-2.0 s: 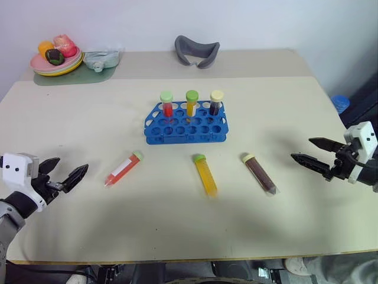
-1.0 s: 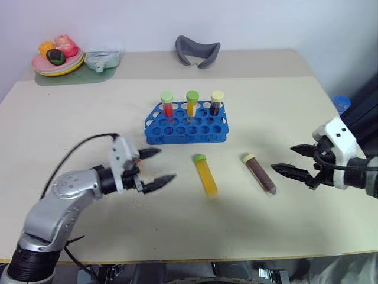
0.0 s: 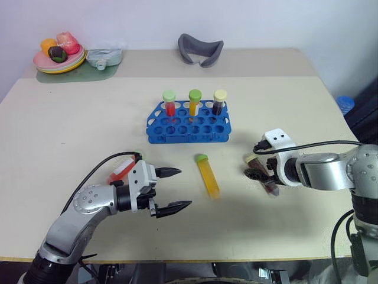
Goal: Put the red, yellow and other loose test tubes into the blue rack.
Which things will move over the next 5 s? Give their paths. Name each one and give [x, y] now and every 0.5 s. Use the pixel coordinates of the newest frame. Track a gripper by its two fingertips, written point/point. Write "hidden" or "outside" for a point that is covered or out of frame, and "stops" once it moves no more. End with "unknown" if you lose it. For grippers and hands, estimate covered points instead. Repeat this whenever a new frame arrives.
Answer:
dark brown test tube with cream cap: [262, 175] [262, 175] [262, 174] [245, 144] [224, 108] [224, 109] [221, 112] [220, 122] stops
left gripper: [182, 171]/[192, 202] [180, 172]/[191, 202] [179, 171]/[189, 201] [172, 157]/[186, 182] [163, 138]/[181, 158] [163, 137]/[180, 157] [163, 139]/[180, 158] [163, 140]/[181, 160] [145, 147]/[162, 165] [149, 157]/[163, 178] [152, 161]/[165, 183]
right gripper: [266, 162]/[245, 172] [264, 163]/[246, 173] [260, 162]/[249, 168] [247, 132]/[234, 137] [230, 95]/[215, 98] [232, 96]/[217, 99] [228, 101]/[213, 104] [232, 99]/[209, 104] [241, 121]/[223, 139] [212, 157]/[196, 173] [212, 157]/[198, 170]

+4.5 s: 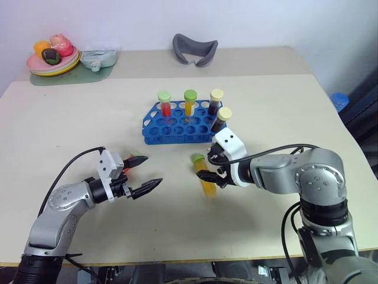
yellow test tube with green cap: [204, 176] [207, 173] [210, 171] [204, 153] [192, 110] [185, 106] [188, 110] [190, 116] [191, 123] stops
left gripper: [149, 157]/[163, 178] [152, 161]/[165, 183] [154, 164]/[167, 187] [154, 165]/[167, 189] [145, 148]/[162, 168] [136, 142]/[156, 159] [133, 141]/[153, 157] [134, 139]/[153, 156] [134, 137]/[154, 154] [119, 134]/[140, 149] [112, 142]/[132, 153]
right gripper: [212, 157]/[196, 173] [212, 157]/[198, 170] [213, 158]/[200, 167] [205, 141]/[193, 147] [194, 97]/[180, 103] [185, 92]/[172, 99] [192, 97]/[178, 103] [197, 100]/[178, 107] [201, 99]/[174, 112] [207, 64]/[177, 87] [210, 121]/[195, 152]

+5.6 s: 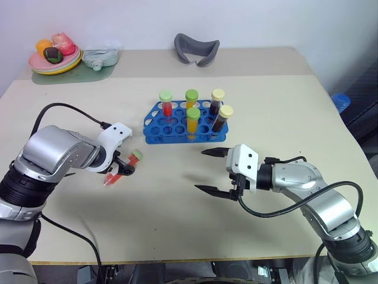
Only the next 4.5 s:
red test tube with light green cap: [123, 169] [124, 164] [118, 160] [136, 139] [168, 106] [167, 114] [171, 114] [172, 117] [171, 123] [169, 125]
left gripper: [114, 156]/[133, 170] [121, 157]/[134, 164] [118, 152]/[129, 158] [134, 129]/[146, 134] [162, 95]/[177, 99] [160, 104]/[174, 108] [165, 104]/[180, 107] [166, 106]/[182, 110] [147, 95]/[170, 103] [120, 76]/[148, 86]
right gripper: [201, 152]/[194, 185] [199, 152]/[191, 185] [197, 152]/[190, 185] [211, 150]/[200, 177] [235, 145]/[217, 163] [236, 145]/[219, 163] [237, 145]/[219, 162] [234, 145]/[217, 162] [233, 145]/[216, 164] [236, 144]/[219, 165]

